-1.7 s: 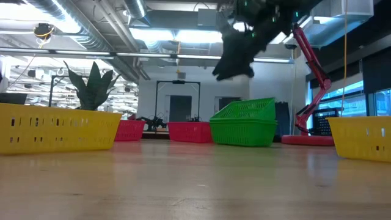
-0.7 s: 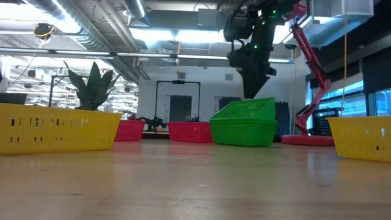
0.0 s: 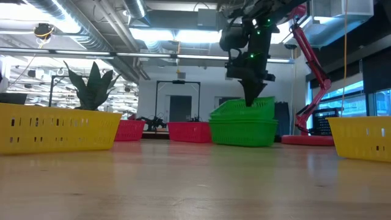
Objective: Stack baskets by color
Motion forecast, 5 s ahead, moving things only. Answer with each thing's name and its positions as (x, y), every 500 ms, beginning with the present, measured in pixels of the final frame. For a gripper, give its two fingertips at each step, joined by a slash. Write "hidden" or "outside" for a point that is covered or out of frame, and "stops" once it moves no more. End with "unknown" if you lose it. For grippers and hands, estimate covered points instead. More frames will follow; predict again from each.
green plastic basket: (244, 112) (240, 108) (237, 103) (237, 102) (236, 105) (236, 115) (233, 127) (233, 127) (235, 127) (248, 128) (254, 129)
green plastic basket: (243, 133) (242, 132) (241, 132) (240, 132) (239, 132) (237, 133) (233, 133) (233, 133) (235, 133) (248, 133) (254, 133)
robot's right gripper: (246, 106)/(247, 106) (240, 88)/(240, 88) (242, 97)/(243, 98) (241, 97)/(243, 98) (242, 98)/(242, 99) (241, 112)/(243, 112) (233, 104)/(237, 106) (207, 86)/(210, 89) (189, 120)/(192, 121) (216, 127)/(220, 125) (214, 98)/(217, 98)

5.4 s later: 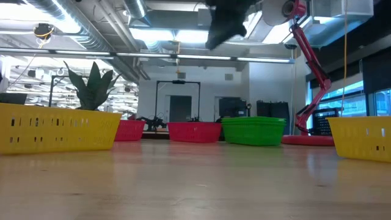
yellow plastic basket: (54, 129) (54, 129) (54, 129) (54, 129) (54, 128) (52, 126) (51, 124) (58, 121) (95, 116) (133, 110) (165, 109)
robot's left gripper: outside outside (85, 8)/(82, 1) (45, 23)/(35, 14) (67, 75)/(60, 70) (74, 105)/(69, 103) (72, 115)/(69, 114) (64, 128)/(60, 129) (88, 110)/(88, 110) (135, 90)/(134, 90) (152, 89)/(151, 89)
robot's right gripper: (206, 46)/(208, 49) (198, 11)/(201, 16) (199, 3)/(200, 9) outside outside outside outside outside outside outside outside

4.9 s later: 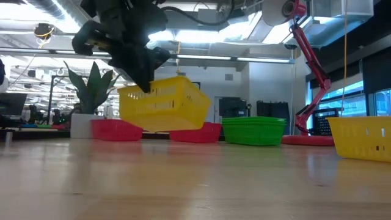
yellow plastic basket: (164, 105) (169, 126) (173, 125) (174, 128) (175, 132) stops
robot's left gripper: (150, 89)/(149, 89) (152, 114)/(150, 115) (165, 107)/(164, 107) (169, 101)/(166, 101) (156, 77)/(153, 75) (18, 20)/(5, 10) outside outside outside outside outside

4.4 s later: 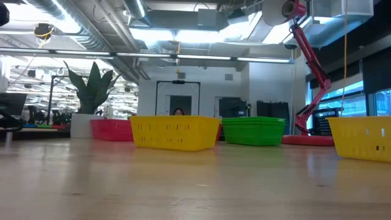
yellow plastic basket: hidden hidden hidden hidden hidden (87, 38) (180, 56) (181, 81) (182, 107) (183, 112) (184, 112)
robot's left gripper: outside outside outside outside outside (99, 50)/(99, 50) (157, 57)/(157, 57) (160, 89)/(160, 89) (159, 94)/(163, 93) (160, 89)/(164, 87) (189, 80)/(192, 78)

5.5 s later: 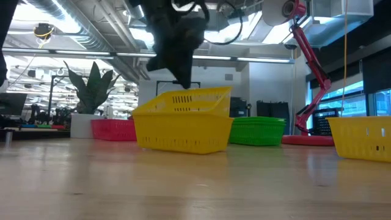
yellow plastic basket: (183, 133) (181, 134) (181, 134) (181, 134) (181, 134) (181, 134) (181, 134) (181, 134) (181, 134) (184, 130) (198, 132)
yellow plastic basket: (184, 112) (182, 123) (181, 128) (181, 128) (181, 128) (181, 128) (181, 128) (181, 128) (181, 128) (184, 124) (198, 126)
yellow plastic basket: (373, 139) (373, 139) (373, 139) (373, 139) (373, 139) (374, 139) (375, 139) (363, 137) (243, 51) (195, 87) (205, 104)
robot's left gripper: (189, 86)/(189, 86) (190, 84)/(190, 84) (169, 14)/(169, 14) outside outside outside outside outside (139, 0)/(139, 0) (137, 2)/(137, 2) (137, 2)/(137, 2)
robot's right gripper: outside outside outside (311, 16)/(303, 21) (315, 26)/(308, 30) (358, 69)/(337, 75) (356, 127)/(337, 127) (329, 132)/(328, 132) (233, 60)/(233, 60) (196, 87)/(196, 87) (216, 93)/(217, 94)

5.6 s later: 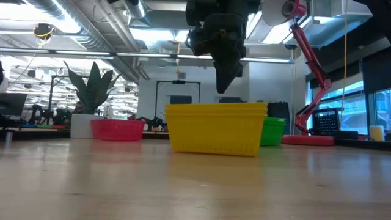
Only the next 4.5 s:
red plastic basket: (118, 130) (118, 130) (118, 130) (118, 130) (118, 130) (118, 130) (118, 130) (142, 119) (166, 108) (191, 98)
robot's left gripper: (137, 2)/(137, 2) (127, 19)/(127, 19) (126, 34)/(127, 33) (127, 73)/(130, 73) (134, 104)/(136, 105) (135, 113)/(137, 114) (133, 123)/(135, 124) (140, 119)/(140, 119) (176, 74)/(177, 74) (200, 85)/(200, 85)
robot's right gripper: (218, 91)/(218, 93) (216, 46)/(216, 48) (219, 12)/(220, 15) (221, 8)/(221, 11) outside outside stops

